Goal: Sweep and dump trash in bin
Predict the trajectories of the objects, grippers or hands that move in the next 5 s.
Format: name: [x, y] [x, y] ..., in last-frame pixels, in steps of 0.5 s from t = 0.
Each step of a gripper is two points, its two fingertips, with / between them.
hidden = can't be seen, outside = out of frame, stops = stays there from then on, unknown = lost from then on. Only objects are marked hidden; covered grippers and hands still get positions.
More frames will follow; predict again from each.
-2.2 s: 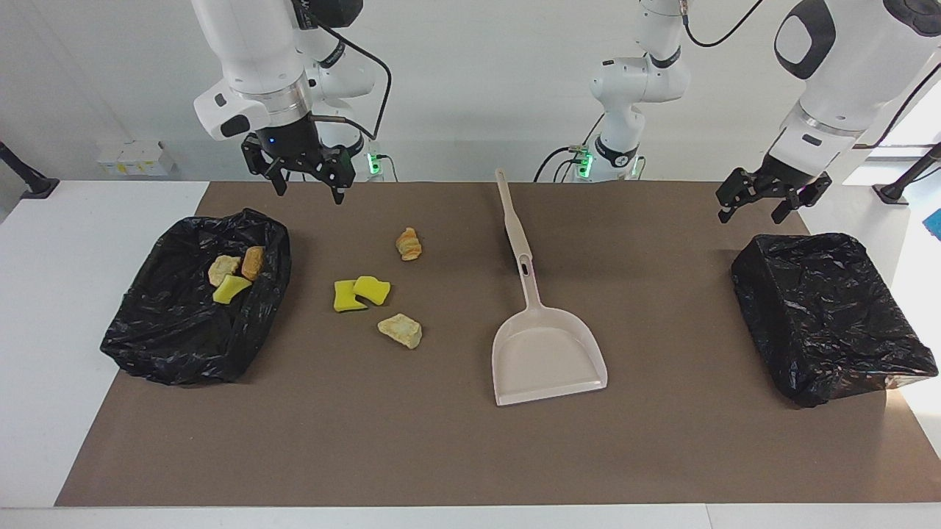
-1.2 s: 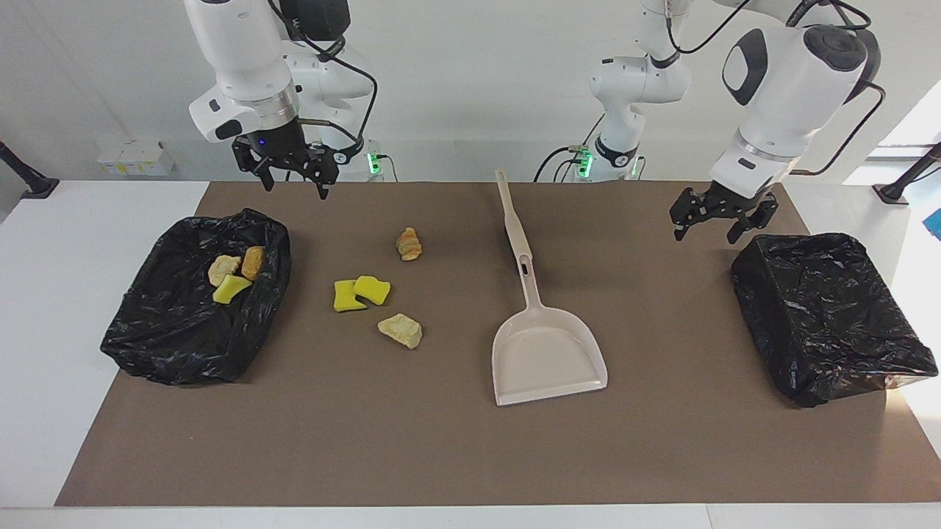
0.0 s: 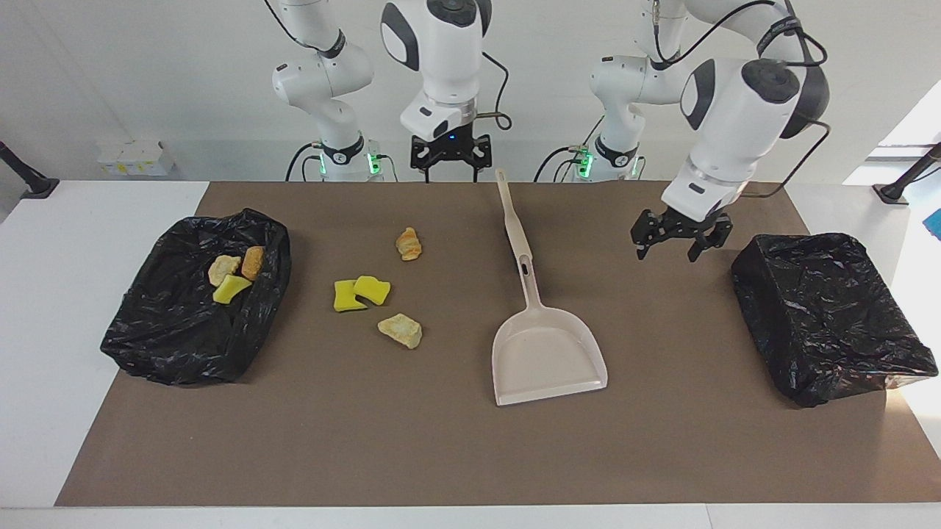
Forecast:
beige dustpan: [545, 348] [545, 348] [545, 348] [545, 348] [551, 352] [574, 366] [639, 389] [657, 369] [646, 345] [641, 340] [638, 338]
robot's left gripper: [635, 260]/[681, 262] [554, 298]/[597, 297] [506, 289]/[546, 287] [512, 287]/[544, 284] [522, 287]/[535, 286] [554, 301]/[568, 301] [640, 315]/[656, 319] [689, 304]/[703, 313] [693, 288]/[705, 298] stops
robot's right gripper: [437, 179]/[479, 179] [469, 179]/[506, 179] [487, 180]/[520, 178] [489, 185]/[519, 182] [498, 197]/[514, 195] [501, 199]/[509, 198] [495, 198]/[498, 198] [502, 206]/[506, 206] [504, 206]/[508, 205] stops

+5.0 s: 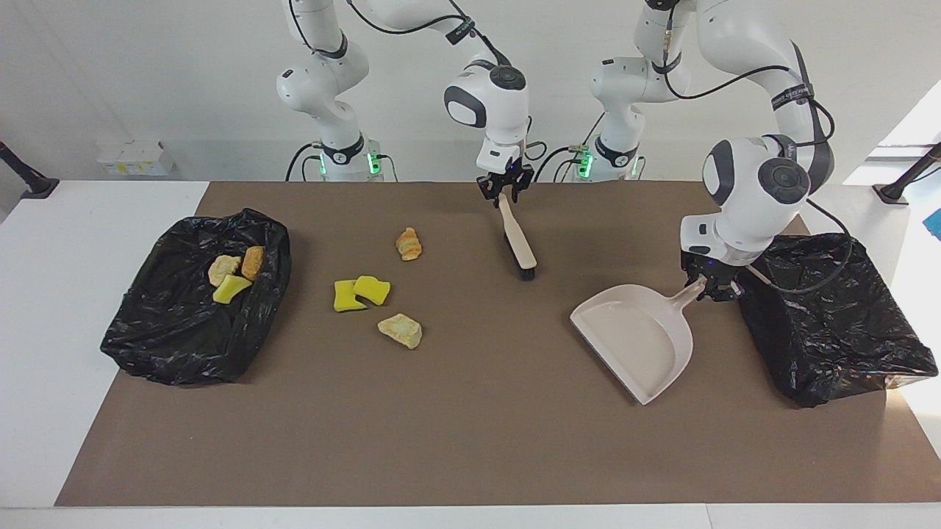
beige dustpan: [638, 338] [638, 338] [638, 338] [635, 335] [624, 324] [605, 310] [575, 301] [555, 303] stops
beige hand brush: [516, 235] [522, 232] [494, 225] [424, 213] [387, 215] [406, 233] [427, 263] [423, 276] [380, 278] [335, 279] [315, 279]
golden croissant piece: [409, 244] [409, 244] [409, 244] [409, 244] [409, 244] [418, 256] [441, 288] [451, 303] stops
robot's left gripper: [691, 287]/[701, 298] [691, 287]/[702, 298] [692, 287]/[703, 297] [692, 290]/[703, 301] [690, 291]/[698, 303] [675, 282]/[681, 294] [631, 270]/[637, 281] [613, 268]/[620, 278] stops
robot's right gripper: [497, 206]/[514, 201] [501, 206]/[513, 202] [487, 193]/[497, 192] [428, 172]/[438, 175] [405, 178]/[414, 183] [429, 197]/[437, 202] [453, 233]/[462, 238] [445, 239]/[456, 242] [386, 233]/[397, 235] [329, 236]/[341, 235] [305, 236]/[317, 236]

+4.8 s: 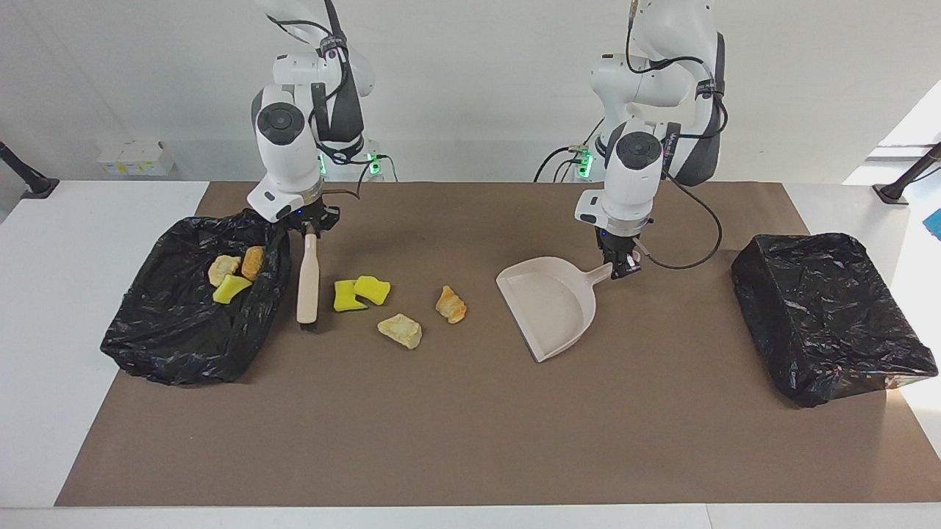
beige dustpan: [550, 303] [548, 303] [545, 301] [532, 290] [532, 289] [531, 291] [532, 297] stops
beige hand brush: [309, 278] [331, 282] [392, 282] [427, 278] [473, 255] [489, 243] [455, 278] [396, 324] [447, 311] [490, 290] [495, 278]
golden croissant piece: [451, 304] [451, 304] [452, 304] [476, 313] [485, 314] [485, 315] [487, 317] [489, 319] [500, 316] [542, 311] [550, 311]
pale bread piece: [400, 331] [401, 331] [417, 332] [442, 338] [443, 338] [443, 338] [443, 338] [444, 337] [469, 326] [512, 307] [520, 304]
yellow sponge piece: [348, 295] [354, 295] [414, 297] [448, 293] [495, 273] [516, 271] [512, 280] [518, 279] [518, 279] [536, 283] [541, 284]
yellow sponge piece: [372, 289] [377, 289] [431, 282] [468, 284] [509, 273] [532, 275] [531, 278] [535, 276] [535, 276] [555, 275] [560, 277]
robot's left gripper: [608, 268]/[615, 278] [607, 267]/[614, 277] [604, 266]/[611, 276] [591, 258]/[597, 268] [588, 258]/[594, 268] [588, 262]/[593, 272] [590, 263]/[597, 273] [594, 258]/[602, 268] [594, 256]/[601, 266] [592, 260]/[599, 269] [592, 267]/[598, 278]
robot's right gripper: [308, 236]/[320, 236] [325, 241]/[336, 241] [391, 240]/[402, 240] [436, 234]/[447, 235] [469, 214]/[480, 214] [481, 203]/[492, 202] [446, 236]/[458, 234] [379, 281]/[390, 279] [427, 272]/[437, 269] [473, 250]/[483, 247] [477, 243]/[487, 240]

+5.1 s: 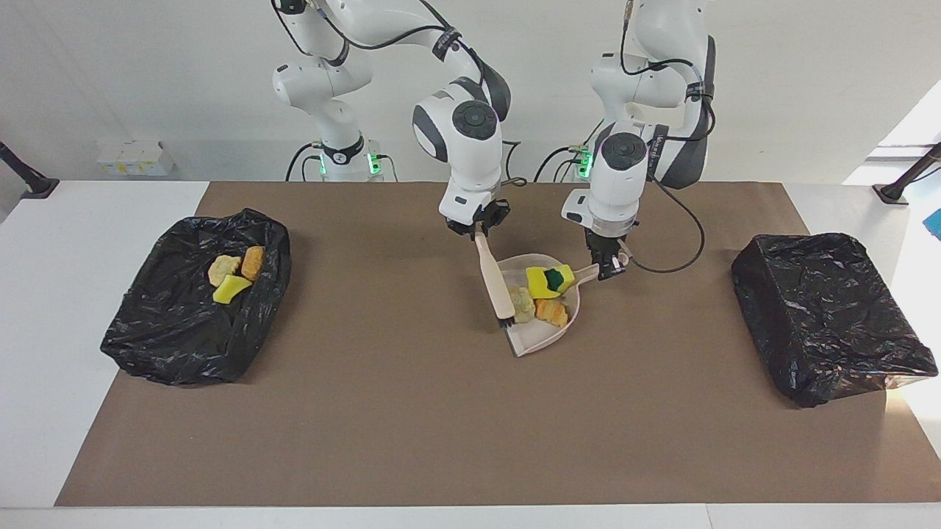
beige dustpan: [538, 300] [556, 302] [591, 297] [645, 275] [736, 260] [811, 249] [856, 272] [884, 290] [912, 261] [866, 270] [779, 302]
beige hand brush: [494, 276] [454, 268] [453, 245] [486, 206] [507, 200] [515, 203] [512, 206] [508, 208] stops
golden croissant piece: [550, 312] [572, 317] [609, 315] [663, 298] [757, 282] [832, 269] [875, 290] [876, 319] [848, 337] stops
pale bread piece: [520, 304] [539, 305] [575, 297] [628, 276] [718, 263] [792, 253] [830, 280] [831, 313] [805, 324] stops
yellow sponge piece: [541, 284] [562, 286] [599, 280] [652, 257] [742, 242] [816, 231] [855, 254] [849, 285] [818, 300] stops
yellow sponge piece: [560, 278] [584, 282] [622, 277] [677, 256] [770, 240] [845, 230] [881, 251] [868, 272] [843, 285] stops
robot's left gripper: [596, 269]/[602, 279] [618, 276]/[625, 287] [654, 276]/[661, 288] [706, 257]/[714, 269] [808, 240]/[817, 252] [890, 227]/[900, 239] outside outside outside outside [852, 252]/[866, 263]
robot's right gripper: [473, 238]/[484, 235] [441, 225]/[453, 224] [444, 203]/[456, 203] [478, 168]/[489, 168] [501, 164]/[511, 164] [508, 170]/[517, 170] [506, 175]/[516, 175] [500, 180]/[517, 180] [498, 184]/[528, 185] [459, 189]/[498, 191] [377, 184]/[422, 188]

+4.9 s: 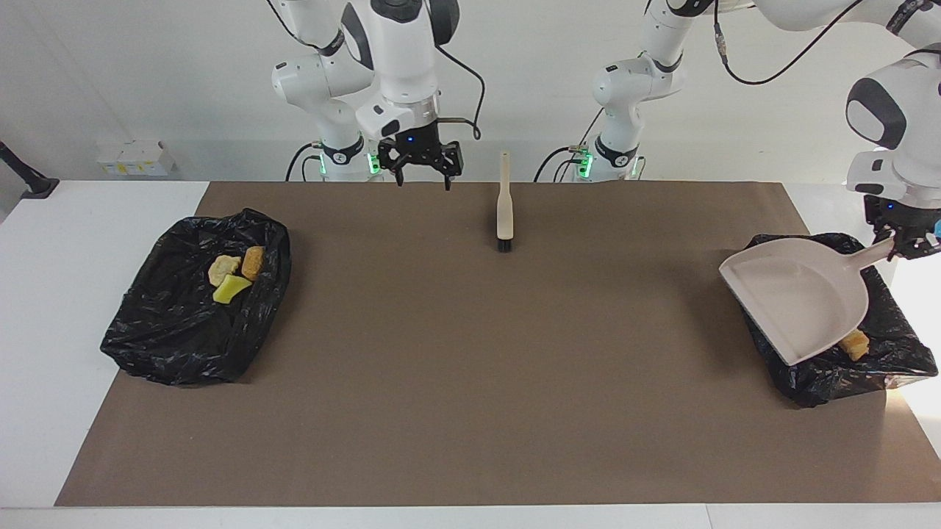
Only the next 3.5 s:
beige dustpan: [801, 292] [687, 339] [582, 359] [516, 359] stops
robot's left gripper: [877, 245]/[890, 257] [729, 276]/[743, 285] [604, 287]/[619, 292] [512, 292]/[526, 294] [505, 312]/[539, 307] [576, 316]/[618, 310] [667, 306]/[712, 304] [722, 248]/[771, 251]
robot's right gripper: [398, 184]/[442, 188] [318, 183]/[368, 187] [279, 193]/[333, 197] [256, 194]/[309, 197] [246, 197]/[300, 197] [244, 197]/[298, 197] [244, 197]/[298, 197] [257, 192]/[310, 193]

